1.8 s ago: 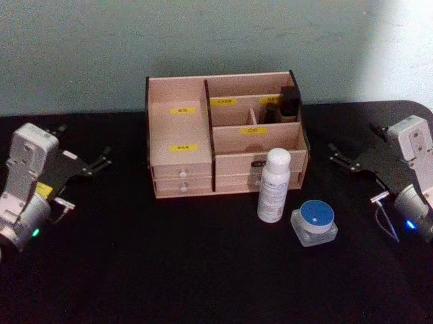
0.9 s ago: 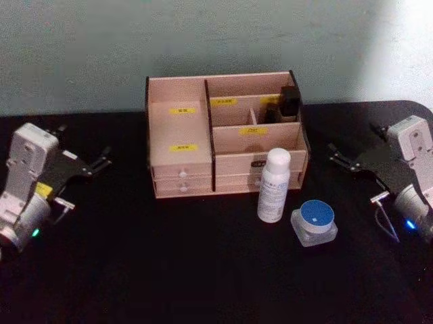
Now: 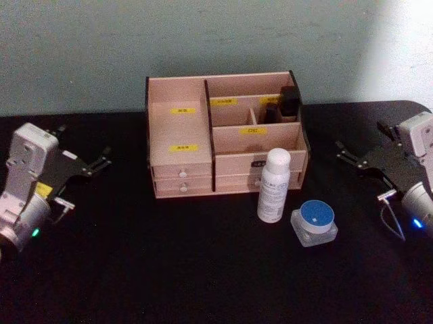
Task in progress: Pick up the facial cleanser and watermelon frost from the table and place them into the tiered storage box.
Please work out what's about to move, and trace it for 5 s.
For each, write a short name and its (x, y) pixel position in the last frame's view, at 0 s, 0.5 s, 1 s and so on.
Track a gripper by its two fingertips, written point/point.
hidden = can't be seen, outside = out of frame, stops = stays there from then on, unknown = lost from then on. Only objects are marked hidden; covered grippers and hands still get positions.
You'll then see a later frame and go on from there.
robot's right gripper: (341, 143)/(381, 122) (351, 149)/(392, 129) (335, 173)/(374, 147) (307, 198)/(341, 169) (292, 205)/(323, 177) (279, 203)/(308, 176) (270, 197)/(299, 171) (265, 192)/(294, 167) (261, 189)/(290, 164) stops

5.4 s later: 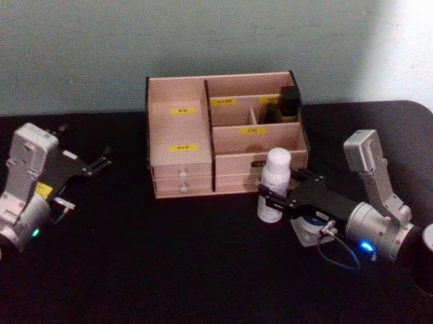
white spray bottle: (274, 186) (275, 184) (274, 181) (269, 152) (264, 118) (258, 83) (249, 78) (244, 79) (238, 83) (235, 89) (235, 95)
robot's right gripper: (262, 186)/(284, 168) (264, 184)/(281, 170) (263, 182)/(280, 167) (262, 154)/(280, 139) (257, 112)/(276, 98) (245, 83)/(264, 69) (237, 77)/(256, 65) (231, 76)/(250, 64) (226, 82)/(245, 71) (223, 89)/(241, 77) (224, 94)/(242, 83)

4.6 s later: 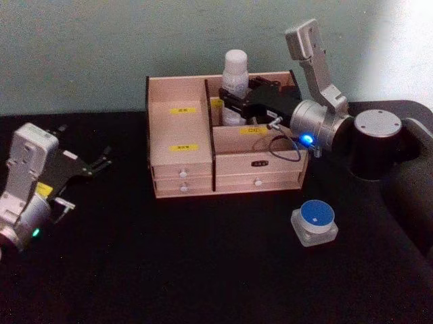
white spray bottle: (235, 90) (235, 96) (237, 101) (239, 106) stops
robot's right gripper: (223, 90)/(241, 78) (224, 96)/(242, 84) (226, 99)/(243, 89) (225, 99)/(245, 87) (221, 103)/(250, 85) (230, 96)/(261, 78) (259, 104)/(291, 82) (299, 146)/(330, 121) (319, 184)/(349, 158) (319, 217)/(347, 191) (316, 226)/(344, 201)

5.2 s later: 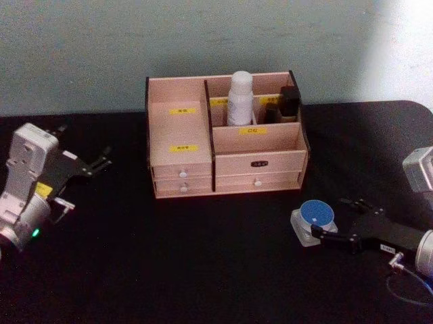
clear jar with blue lid: (315, 223) (315, 223) (315, 223) (315, 223) (315, 223) (315, 223) (315, 223) (316, 221) (316, 221) (313, 214) (284, 192)
robot's right gripper: (314, 227)/(342, 202) (312, 227)/(340, 202) (308, 227)/(335, 201) (306, 225)/(332, 200) (304, 223)/(331, 199) (304, 224)/(330, 199) (304, 223)/(330, 200) (307, 220)/(326, 202) (307, 220)/(326, 202) (304, 213)/(323, 194) (287, 197)/(305, 177)

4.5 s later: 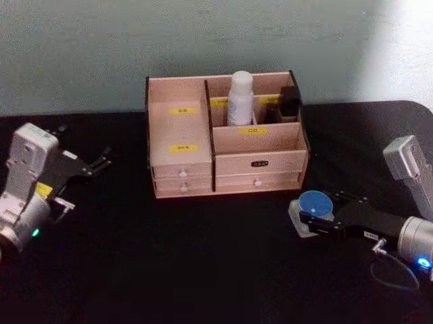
clear jar with blue lid: (313, 214) (284, 192) (256, 171) (230, 156) (205, 143) (193, 135) (187, 131) stops
robot's right gripper: (304, 213)/(323, 194) (287, 197)/(305, 177) (251, 170)/(268, 147) (223, 159)/(239, 135) (197, 143)/(213, 120) (184, 134)/(201, 112) (176, 128)/(194, 108) (174, 129)/(192, 110) (176, 130)/(194, 112) (176, 130)/(193, 112) (173, 134)/(197, 109)

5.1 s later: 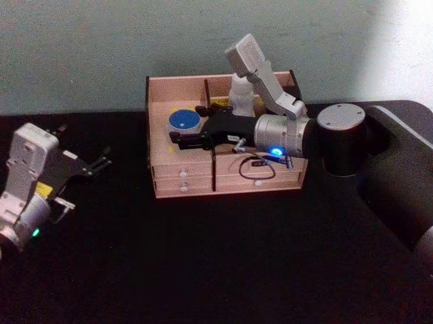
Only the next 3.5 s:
robot's right gripper: (173, 134)/(197, 109) (174, 125)/(200, 99) (189, 117)/(215, 88) (263, 143)/(293, 117) (348, 132)/(393, 116) (363, 143)/(410, 133) stops

